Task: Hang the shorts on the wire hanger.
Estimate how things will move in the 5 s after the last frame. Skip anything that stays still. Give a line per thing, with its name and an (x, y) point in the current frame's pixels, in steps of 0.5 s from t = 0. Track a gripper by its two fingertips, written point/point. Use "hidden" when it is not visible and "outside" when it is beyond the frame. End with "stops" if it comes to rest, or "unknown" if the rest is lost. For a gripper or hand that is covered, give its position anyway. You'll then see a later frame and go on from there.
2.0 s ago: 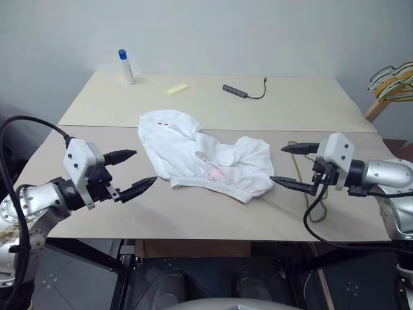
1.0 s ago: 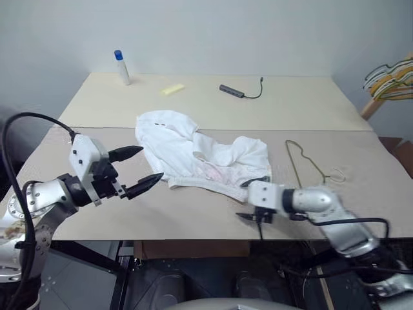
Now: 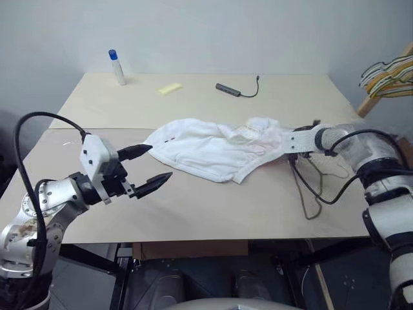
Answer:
white shorts: (221, 148) (223, 149) (223, 148) (226, 147) (236, 156) (232, 158) (229, 161) (226, 168) (218, 39) (219, 88) (208, 143)
olive wire hanger: (309, 178) (307, 176) (310, 178) (310, 178) (306, 176) (301, 175) (297, 174) (299, 173) (307, 176) (301, 172) (296, 172)
left gripper: (153, 147)/(173, 172) (156, 147)/(174, 174) (154, 149)/(174, 174) (154, 147)/(173, 173) (163, 158)/(172, 187) (160, 172)/(165, 191) (156, 186)/(159, 196) (154, 196)/(156, 202) outside (163, 76)/(163, 81) (157, 178)/(157, 185)
right gripper: (281, 142)/(281, 146) (259, 158)/(257, 186) (232, 167)/(227, 181) (235, 170)/(234, 174) (272, 173)/(271, 176) (272, 174)/(273, 178) (273, 174)/(274, 179) (277, 154)/(278, 160) (267, 0)/(268, 3) (272, 70)/(271, 74) (259, 150)/(261, 155)

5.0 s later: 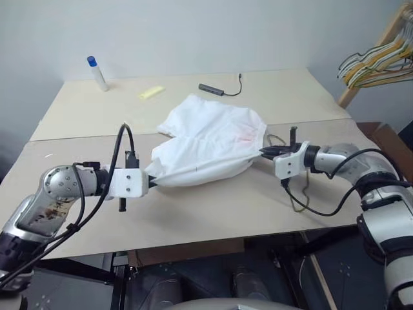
white shorts: (208, 143) (204, 168) (207, 183) (206, 193) (205, 194) (202, 196) (197, 199) (190, 201) stops
olive wire hanger: (296, 172) (294, 171) (298, 173) (297, 174) (296, 174) (310, 141) (258, 123) (237, 123) (237, 120) (237, 118) (230, 136)
left gripper: (157, 178)/(157, 185) (161, 223)/(163, 232) (163, 235)/(160, 252) (131, 160)/(132, 181) (183, 139)/(188, 156) (196, 119)/(203, 134) (188, 92)/(202, 112) (198, 140)/(205, 160) (201, 150)/(202, 154) (201, 149)/(201, 152) (188, 158)/(189, 161)
right gripper: (259, 150)/(261, 155) (265, 179)/(268, 185) (279, 198)/(280, 215) (318, 170)/(305, 190) (308, 184)/(301, 193) (317, 166)/(315, 169) (294, 128)/(293, 132) (278, 119)/(277, 123) (277, 115)/(276, 119) (277, 110)/(276, 114) (279, 112)/(270, 149)

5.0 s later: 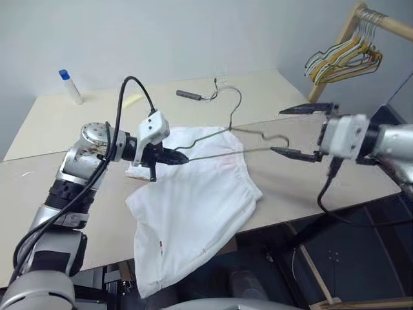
white shorts: (189, 201) (200, 197) (200, 197) (204, 195) (205, 194) (210, 193) (210, 193) (207, 194) stops
olive wire hanger: (230, 136) (232, 147) (231, 145) (239, 147) (248, 154) (266, 131) (284, 129) (313, 136) (316, 174) (307, 177) (303, 178)
left gripper: (188, 158)/(189, 161) (190, 165)/(190, 167) (188, 163)/(188, 166) (192, 152)/(192, 163) (170, 97)/(187, 119) (106, 72)/(152, 71) (137, 93)/(181, 99) (184, 93)/(210, 117) (202, 115)/(216, 148) (202, 130)/(212, 163) (199, 131)/(209, 164)
right gripper: (279, 112)/(270, 149) (271, 136)/(268, 163) (261, 160)/(259, 164) (267, 168)/(265, 171) (275, 183)/(274, 186) (282, 171)/(281, 174) (294, 174)/(293, 176) (315, 184)/(315, 187) (312, 212)/(311, 214) (303, 211)/(302, 213) (303, 214)/(303, 216)

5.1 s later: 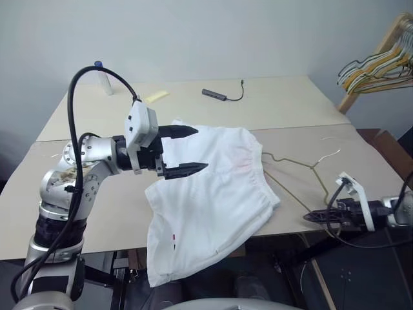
white shorts: (206, 194) (209, 193) (208, 191) (207, 190) (201, 197) (200, 198) (198, 197) (197, 198) (210, 198) (222, 196) (226, 193)
olive wire hanger: (302, 179) (285, 164) (271, 153) (257, 137) (239, 146) (237, 144) (235, 133) (234, 130) (226, 143) (222, 149) (225, 145)
left gripper: (199, 131)/(208, 164) (198, 130)/(208, 163) (200, 124)/(211, 157) (193, 102)/(205, 136) (192, 125)/(199, 151) (194, 147)/(197, 157) (195, 149)/(196, 152) (194, 150)/(196, 153) (187, 161)/(188, 164) (184, 165)/(186, 168) (187, 162)/(189, 165)
right gripper: (304, 216)/(303, 218) (285, 199)/(285, 201) (275, 186)/(275, 188) (273, 172)/(273, 174) (264, 172)/(263, 175) (267, 165)/(264, 173) (272, 172)/(263, 187) (258, 184)/(253, 192) (266, 176)/(265, 178) (278, 162)/(275, 171) (278, 152)/(270, 172)

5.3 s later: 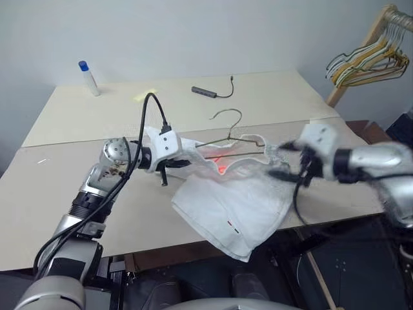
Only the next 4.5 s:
white shorts: (228, 191) (228, 192) (228, 193) (237, 194) (289, 184) (336, 176) (378, 173) (379, 183) (381, 193) (380, 198)
olive wire hanger: (227, 143) (228, 145) (230, 149) (256, 152) (348, 147) hidden hidden hidden hidden hidden
left gripper: (190, 161)/(192, 163) (190, 161)/(192, 164) (192, 161)/(194, 164) (194, 123)/(200, 145) (202, 61)/(225, 85) (211, 44)/(238, 69) (219, 40)/(247, 67) (217, 44)/(243, 71) (215, 48)/(240, 76) (212, 50)/(237, 77)
right gripper: (278, 147)/(267, 172) (267, 137)/(258, 166) (257, 160)/(256, 163) (277, 176)/(276, 179) (339, 183)/(338, 186) outside outside outside outside outside

